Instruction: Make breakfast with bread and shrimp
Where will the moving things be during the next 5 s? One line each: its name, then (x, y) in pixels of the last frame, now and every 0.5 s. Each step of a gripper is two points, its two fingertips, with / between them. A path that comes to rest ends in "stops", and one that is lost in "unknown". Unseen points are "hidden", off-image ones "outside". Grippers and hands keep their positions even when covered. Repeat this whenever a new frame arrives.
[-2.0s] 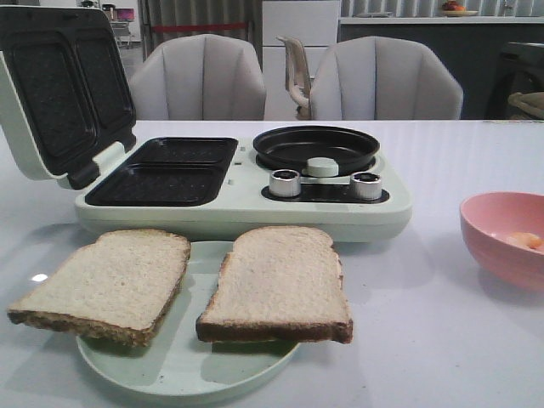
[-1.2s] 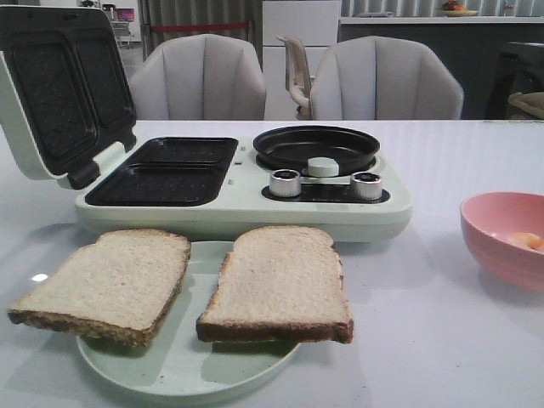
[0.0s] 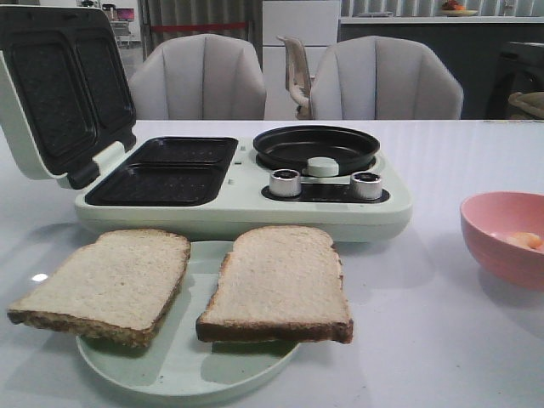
darker bread slice: (109, 286) (109, 286) (109, 286) (109, 286) (109, 286) (109, 286) (116, 273) (139, 217) (166, 151) (192, 85) (192, 102)
robot's left gripper: outside outside outside outside (29, 252)/(22, 322) (67, 255)/(64, 316) (73, 267)/(73, 291) (38, 145)/(46, 169) outside (138, 19)/(146, 34) (145, 71)/(150, 84)

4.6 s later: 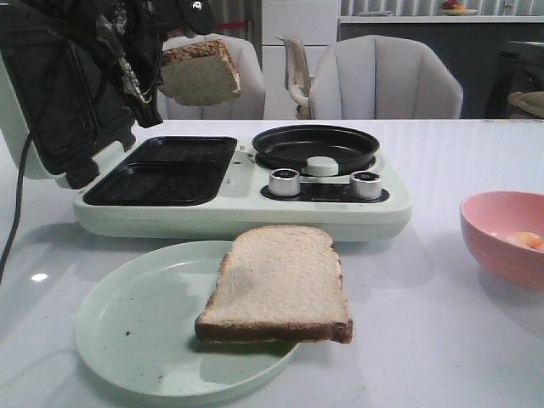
darker bread slice: (197, 73) (191, 108) (185, 143) (173, 139) (174, 158) stops
lighter bread slice: (277, 286) (277, 286) (277, 286) (277, 286) (277, 286) (277, 286) (277, 286) (277, 286) (277, 286) (277, 286) (270, 236)
robot's left gripper: (140, 26)/(148, 40) (147, 75)/(151, 87) (136, 83)/(148, 117) (118, 54)/(131, 94) (60, 57)/(93, 95) outside outside outside stops
robot's right gripper: outside outside outside outside outside outside outside (446, 239)/(509, 262) (322, 276)/(374, 297) (307, 283)/(337, 295) (307, 225)/(330, 236)

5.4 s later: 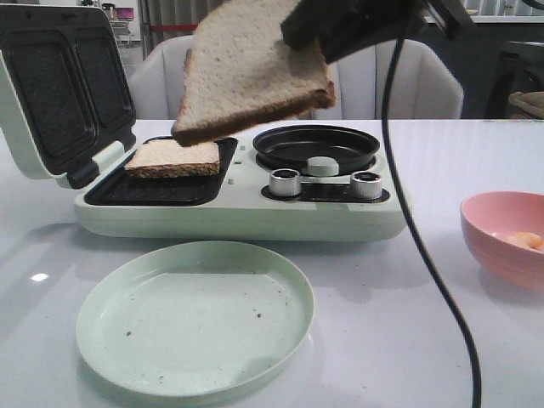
lighter bread slice: (252, 70) (151, 90) (149, 161) (150, 167) stops
pink bowl: (513, 239) (513, 239) (513, 239) (513, 239) (513, 239) (513, 239) (513, 239) (513, 239) (508, 216) (465, 164) (412, 105)
shrimp: (524, 241) (524, 241) (524, 241) (524, 241) (524, 241) (524, 241) (524, 241) (524, 241) (512, 218) (465, 174) (411, 125)
robot's right gripper: (288, 39)/(310, 56) (177, 77)/(197, 90) (167, 134)/(201, 152) (207, 55)/(243, 81) outside/(494, 14) outside outside outside outside (539, 80)/outside (445, 19)/(460, 8)

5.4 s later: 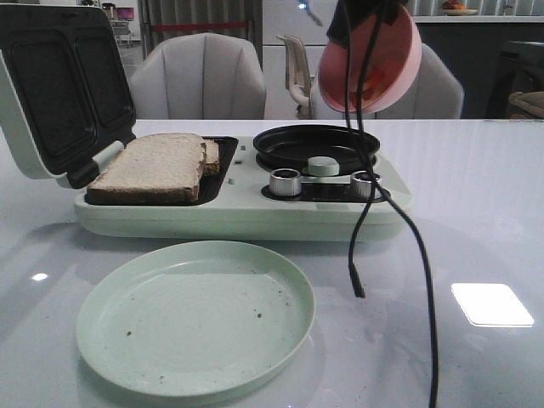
pink bowl: (370, 59) (360, 34) (357, 15) (364, 32) (449, 78) (497, 175) (502, 249) (504, 253) stops
shrimp: (367, 87) (347, 73) (312, 137) (304, 153) stops
shrimp: (374, 82) (359, 71) (338, 70) (308, 129) (296, 156) stops
robot's right gripper: outside outside outside outside (475, 1)/outside outside outside outside outside outside outside

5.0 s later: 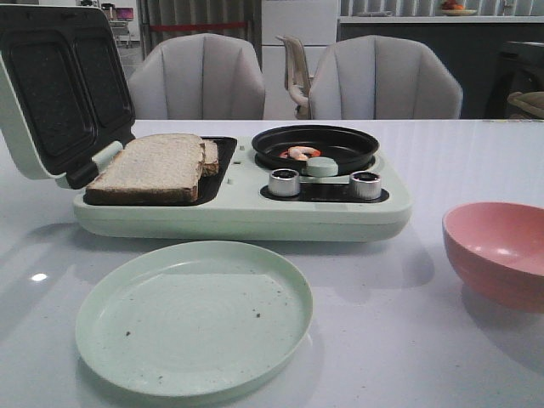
mint green sandwich maker lid: (65, 94) (65, 94) (69, 91) (126, 115) (156, 133) (160, 139) stops
robot's left gripper: outside outside outside (65, 14)/(71, 6) outside outside outside outside outside outside outside

